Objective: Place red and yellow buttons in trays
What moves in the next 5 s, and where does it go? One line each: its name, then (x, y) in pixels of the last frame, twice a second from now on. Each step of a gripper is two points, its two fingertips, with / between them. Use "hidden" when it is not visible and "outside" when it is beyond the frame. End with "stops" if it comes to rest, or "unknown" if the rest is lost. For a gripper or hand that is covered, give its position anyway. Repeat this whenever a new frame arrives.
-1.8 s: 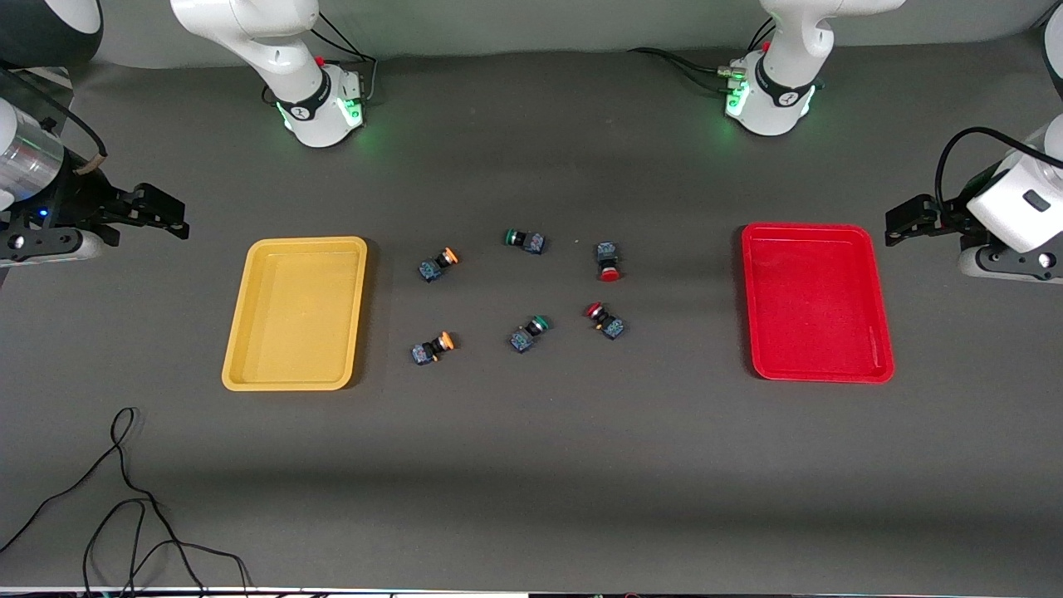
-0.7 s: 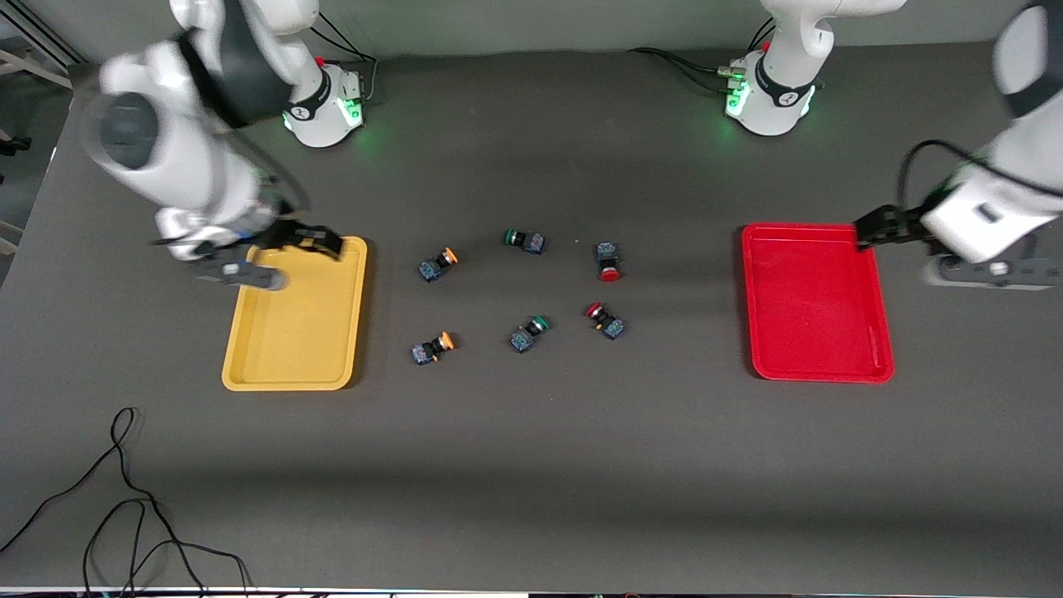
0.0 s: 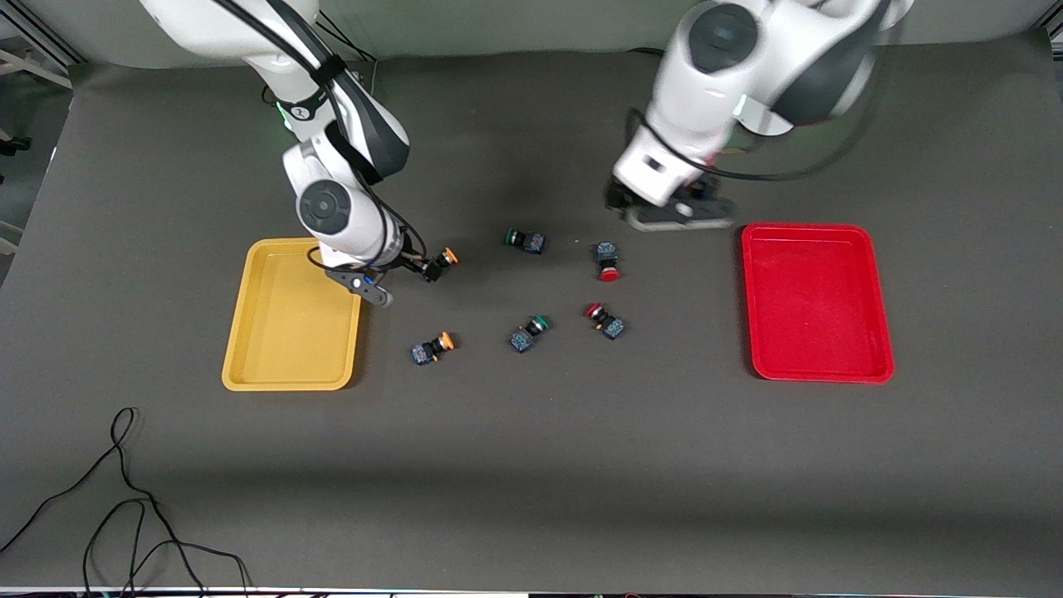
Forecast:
yellow push button: (438, 262) (438, 262) (438, 262) (427, 261) (374, 264) (317, 268) (290, 276) (293, 276) (295, 275) (296, 274) hidden
red push button: (608, 261) (608, 261) (608, 261) hidden hidden hidden (808, 274) (791, 302) (784, 307) stops
robot's left gripper: (623, 215)/(679, 212) (583, 223)/(632, 221) (580, 253)/(621, 250) (593, 266)/(620, 263) (602, 266)/(620, 263) (689, 256)/(712, 251) (814, 283)/(836, 280) (778, 313)/(797, 311) (805, 307)/(857, 301) (733, 305)/(781, 283) (611, 327)/(642, 294)
robot's right gripper: (396, 251)/(432, 272) (409, 252)/(442, 274) (421, 256)/(443, 270) (425, 259)/(439, 269) (393, 256)/(410, 265) (306, 264)/(325, 270) (277, 275)/(294, 279) (268, 277)/(303, 287) (280, 287)/(319, 302) (354, 307)/(384, 341) (403, 319)/(427, 356)

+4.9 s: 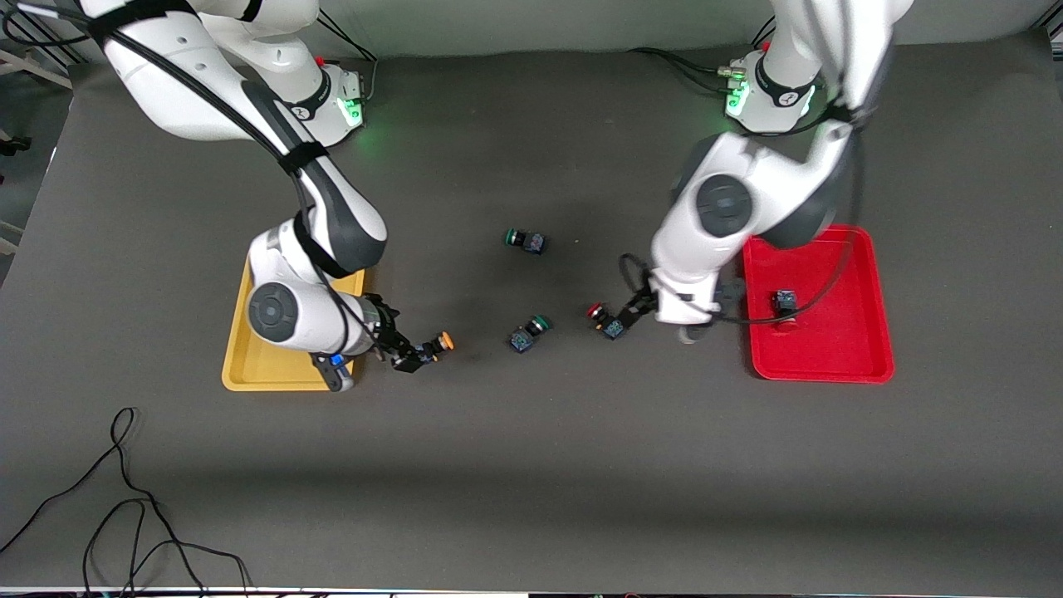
yellow push button: (433, 347) (433, 347) (432, 346) (418, 339) (389, 325) (327, 314) (305, 311) (319, 312) stops
red push button: (606, 321) (607, 326) (608, 331) (670, 318) (808, 282) (858, 284) (845, 303) stops
robot's left gripper: (630, 320)/(664, 287) (605, 337)/(633, 306) (605, 334)/(620, 319) (622, 336)/(639, 323) (761, 281)/(786, 277) (863, 299)/(886, 300) (837, 314)/(858, 315) (873, 301)/(928, 302) (920, 249)/(986, 251) (879, 235)/(948, 240) (884, 236)/(953, 240)
robot's right gripper: (397, 317)/(421, 354) (414, 326)/(437, 361) (419, 332)/(438, 360) (424, 339)/(435, 355) (398, 331)/(412, 347) (317, 308)/(336, 323) (299, 312)/(315, 324) (315, 309)/(330, 319) (301, 307)/(332, 327) (261, 304)/(299, 322) (179, 260)/(228, 271)

